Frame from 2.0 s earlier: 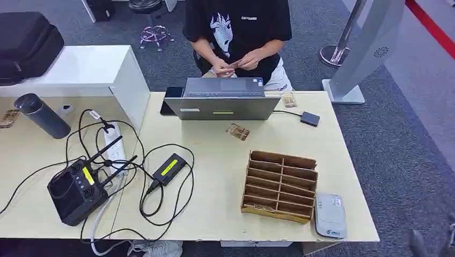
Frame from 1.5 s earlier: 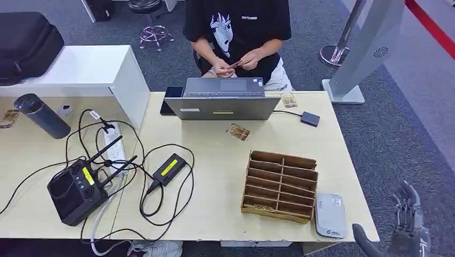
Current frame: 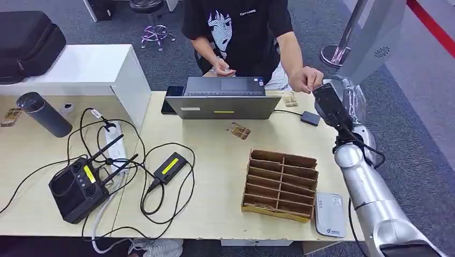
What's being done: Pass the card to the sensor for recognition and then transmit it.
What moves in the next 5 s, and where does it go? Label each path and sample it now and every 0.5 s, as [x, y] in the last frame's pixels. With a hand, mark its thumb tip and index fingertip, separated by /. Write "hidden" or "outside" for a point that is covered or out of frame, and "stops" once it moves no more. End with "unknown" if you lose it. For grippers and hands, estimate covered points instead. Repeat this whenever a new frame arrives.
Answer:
brown printed card: [315, 90] [327, 100] [337, 163] [349, 221] [354, 224] [348, 222] [340, 224] [334, 220] [323, 193] [308, 142] [293, 85]
robot hand: [323, 89]/[336, 78] [327, 102]/[338, 98] [337, 165]/[341, 161] [351, 223]/[348, 215] [356, 226]/[354, 217] [349, 224]/[348, 215] [340, 226]/[339, 218] [336, 222]/[333, 214] [330, 197]/[326, 190] [317, 147]/[315, 138] [300, 90]/[302, 77]
human hand on the left: [229, 67]/[235, 72] [229, 67]/[235, 72] [227, 65]/[230, 71] [224, 64]/[225, 72] [223, 68]/[222, 76] [223, 69]/[221, 77] [223, 69]/[220, 77] [223, 69]/[220, 77] [222, 70]/[220, 78] [223, 71]/[223, 77] [224, 70]/[228, 76]
human hand on the right: [309, 89]/[316, 86] [296, 67]/[304, 68] [253, 58]/[255, 62] [223, 62]/[219, 70] [226, 67]/[221, 74] [226, 69]/[221, 76] [225, 69]/[220, 76] [225, 69]/[220, 76] [233, 48]/[229, 53] [249, 41]/[251, 46] [268, 54]/[277, 59]

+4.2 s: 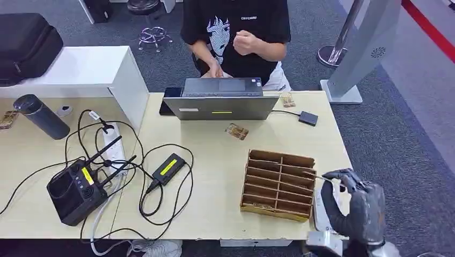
brown printed card: [317, 176] [302, 119] [287, 62] [287, 79] [288, 89] [289, 89] [289, 95] [290, 97] stops
robot hand: [328, 182]/[323, 175] [311, 124]/[310, 114] [294, 67]/[296, 52] [282, 151]/[306, 113] [276, 217]/[313, 167] [279, 239]/[311, 195] [270, 227]/[279, 190] [269, 222]/[278, 184] [264, 222]/[272, 184] [259, 223]/[267, 184] [256, 223]/[263, 184]
human hand on the left: [222, 71]/[220, 78] [223, 71]/[225, 77] [225, 70]/[230, 76] [226, 71]/[232, 76] [228, 72]/[235, 75] [230, 72]/[237, 75] [230, 72]/[238, 75] [231, 71]/[238, 74] [234, 72]/[236, 75] [236, 72]/[234, 77] [241, 72]/[238, 77]
human hand on the right: [237, 33]/[235, 38] [257, 46]/[262, 51] [276, 60]/[288, 64] [278, 80]/[294, 85] [281, 92]/[297, 96] [283, 90]/[296, 92] [284, 90]/[291, 95] [282, 90]/[291, 95] [285, 90]/[293, 94] [287, 91]/[294, 93] [294, 85]/[303, 90]

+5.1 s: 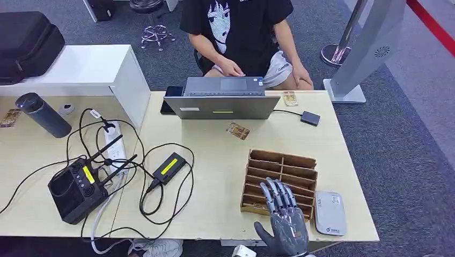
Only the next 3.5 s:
tan printed card: [264, 209] [264, 209] [264, 209] hidden hidden [278, 135] [277, 86] hidden
cardboard divider box: [279, 186] [279, 186] [279, 190] [278, 198] [278, 202] stops
robot hand: [256, 224]/[262, 184] [255, 225]/[259, 185] [257, 218]/[258, 195] [262, 212]/[260, 203] [271, 186]/[267, 174] [279, 124]/[276, 109] [281, 77]/[280, 64] [280, 77]/[279, 62]
human hand on the left: [242, 72]/[240, 77] [247, 71]/[248, 75] [239, 74]/[237, 78] [229, 77]/[226, 81] [237, 73]/[235, 77] [261, 63]/[266, 62] [272, 83]/[279, 78] [272, 82]/[277, 81]

